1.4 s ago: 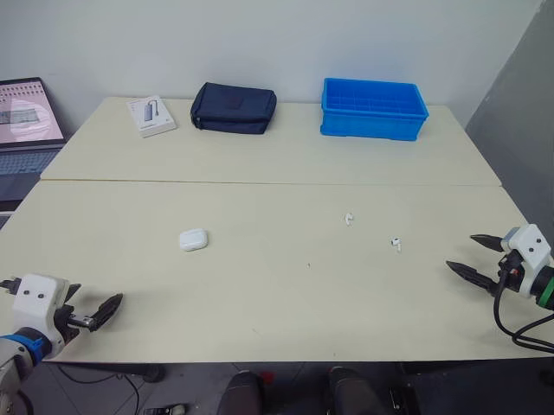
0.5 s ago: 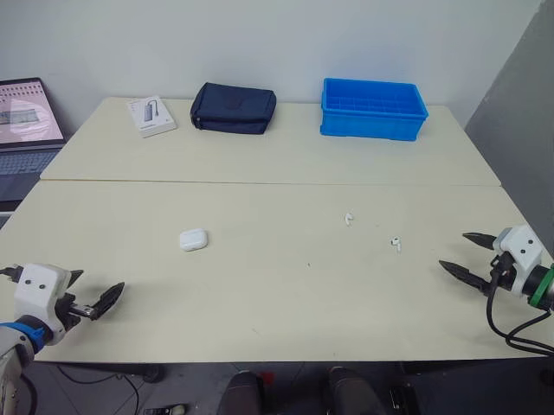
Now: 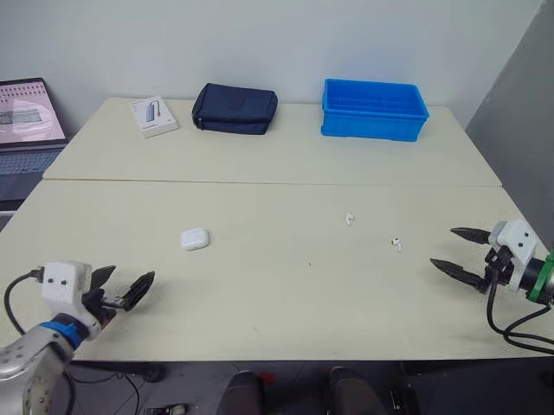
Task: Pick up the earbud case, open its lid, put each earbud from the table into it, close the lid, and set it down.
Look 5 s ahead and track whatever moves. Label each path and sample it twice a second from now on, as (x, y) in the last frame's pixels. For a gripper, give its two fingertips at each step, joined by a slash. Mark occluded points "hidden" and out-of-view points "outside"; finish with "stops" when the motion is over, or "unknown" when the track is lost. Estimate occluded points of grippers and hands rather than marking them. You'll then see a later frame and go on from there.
white earbud case: (193, 239) (195, 239) (197, 238) (197, 236) (253, 241) (309, 246) (310, 247) (311, 247) (321, 246) (334, 249) (333, 258)
left gripper: (116, 265)/(154, 271) (141, 255)/(175, 258) (167, 244)/(196, 245) (186, 235)/(212, 234) (245, 233)/(264, 249) (305, 230)/(317, 263) (307, 230)/(321, 264) (310, 229)/(324, 265) (304, 234)/(317, 270) (302, 242)/(312, 279) (320, 245)/(327, 285)
right gripper: (450, 230)/(429, 259) (424, 217)/(408, 251) (398, 204)/(387, 243) (375, 195)/(370, 238) (349, 221)/(338, 251) (323, 247)/(307, 264) (321, 247)/(308, 261) (320, 247)/(308, 258) (328, 243)/(318, 256) (339, 241)/(333, 259) (336, 250)/(334, 268)

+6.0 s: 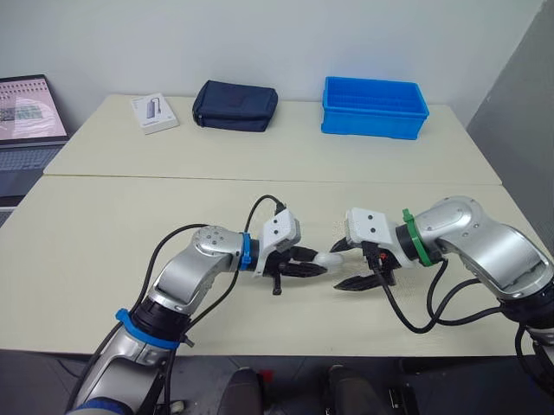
white earbud case: (328, 261) (317, 262) (323, 259) (323, 267) (292, 221) (272, 204) (264, 204) (264, 206) (265, 207) (266, 210) (266, 216)
left gripper: (322, 255)/(328, 271) (312, 258)/(317, 271) (317, 255)/(323, 270) (315, 265)/(322, 280) (286, 224)/(295, 233) (267, 209)/(279, 215) (259, 210)/(271, 215) (259, 211)/(271, 216) (260, 212)/(272, 218) (261, 215)/(273, 220) (261, 221)/(273, 227)
right gripper: (330, 252)/(333, 287) (337, 219)/(340, 267) (326, 222)/(326, 267) (325, 214)/(323, 257) (400, 214)/(381, 252) (463, 258)/(437, 288) (458, 252)/(432, 281) (424, 238)/(402, 259) (388, 226)/(370, 236) (364, 225)/(353, 227) (395, 268)/(393, 274)

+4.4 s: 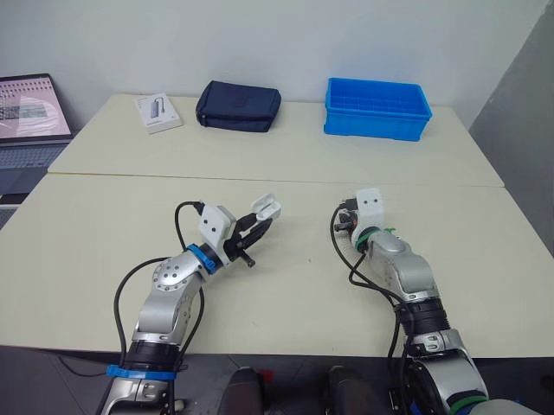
white earbud case: (266, 208) (266, 214) (266, 220) (265, 223) (266, 220) (269, 223) (273, 225) (274, 225) (275, 225) (277, 223) (285, 217)
white earbud: hidden hidden (432, 303) (439, 307) (442, 309) (442, 309) (442, 309) (441, 308) (422, 291) (376, 254) (336, 233)
left gripper: (261, 214)/(273, 219) (261, 220)/(273, 225) (261, 226)/(273, 232) (261, 228)/(272, 233) (262, 225)/(273, 231) (264, 228)/(276, 234) (268, 229)/(280, 235) (269, 230)/(280, 236) (269, 229)/(281, 235) (272, 226)/(283, 233) (280, 222)/(290, 229)
right gripper: (358, 216)/(345, 218) (389, 259)/(385, 265) (419, 303)/(425, 312) (427, 306)/(434, 316) (428, 304)/(441, 324) (437, 289)/(447, 316) (438, 288)/(441, 319) (438, 296)/(438, 315) (418, 285)/(419, 295) (373, 249)/(373, 259) (335, 227)/(331, 236)

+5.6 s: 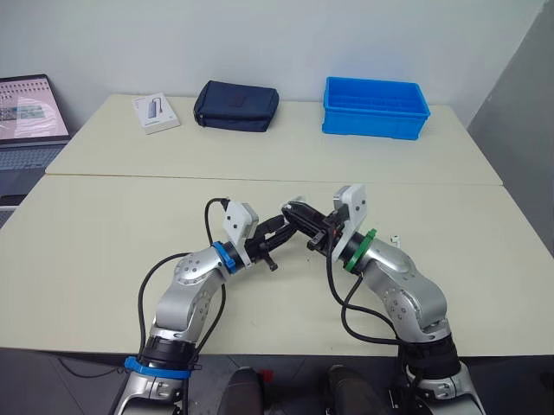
white earbud case: (294, 211) (294, 213) (293, 215) (298, 213) (292, 211) (293, 215) (293, 218) (292, 219) (291, 221) (290, 224) (289, 227)
white earbud: (288, 207) (289, 213) (290, 218) (294, 217) (289, 215) (290, 219) (290, 222) (289, 224) (288, 225) (287, 228) (286, 231)
white earbud: (396, 241) (396, 241) (396, 241) hidden (396, 241) (396, 241) (398, 248) (405, 266) (412, 284) (429, 299) (449, 314)
left gripper: (289, 216)/(299, 224) (289, 218)/(298, 226) (288, 220)/(298, 227) (292, 217)/(303, 224) (287, 216)/(298, 222) (288, 219)/(298, 225) (288, 221)/(298, 228) (287, 223)/(298, 230) (286, 225)/(297, 231) (285, 228)/(296, 234) (283, 231)/(295, 238)
right gripper: (290, 201)/(281, 209) (291, 206)/(279, 217) (292, 210)/(276, 226) (355, 204)/(334, 224) (485, 281)/(452, 305) (445, 245)/(413, 264) (419, 233)/(392, 248) (412, 256)/(399, 269) (406, 278)/(406, 290) (415, 290)/(423, 308) (429, 298)/(443, 326)

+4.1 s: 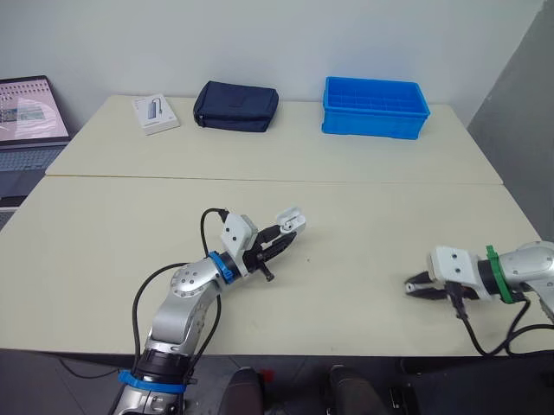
white earbud: (414, 287) (433, 302) (453, 317) (453, 317) (453, 317) hidden hidden (320, 218) (308, 210) (295, 218) (282, 250)
right gripper: (404, 283)/(407, 294) (418, 291)/(427, 312) (432, 300)/(448, 329) (441, 293)/(454, 323) (443, 295)/(453, 325) (445, 305)/(451, 327) (421, 291)/(423, 301) (315, 210)/(311, 222) (306, 203)/(301, 212) (308, 197)/(300, 207) (324, 194)/(312, 208)

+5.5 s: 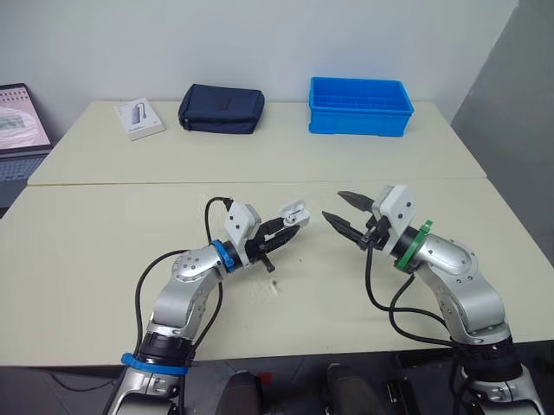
white earbud case: (295, 214) (279, 207) (272, 212) (272, 212) (273, 213) (276, 216) (277, 217) (276, 219) (276, 221) stops
white earbud: (292, 219) (276, 210) (269, 215) (270, 216) (270, 217) (273, 220) (274, 221) (273, 223) (274, 226) stops
white earbud: (274, 286) (276, 289) (277, 288) (290, 284) (302, 280) (396, 298) (403, 301) (407, 301) (407, 301) (406, 302) (402, 310)
left gripper: (289, 218)/(300, 226) (273, 210)/(284, 217) (266, 216)/(278, 222) (266, 217)/(278, 223) (267, 217)/(279, 224) (270, 220)/(282, 227) (271, 221)/(283, 228) (271, 223)/(282, 229) (271, 226)/(282, 233) stops
right gripper: (338, 193)/(322, 211) (337, 232)/(327, 261) (285, 256)/(265, 290) (291, 265)/(280, 287) (297, 275)/(296, 284) (388, 293)/(388, 303) (395, 297)/(396, 306) (399, 288)/(403, 314) (404, 274)/(405, 278) (403, 292)/(404, 296) (402, 300)/(403, 303)

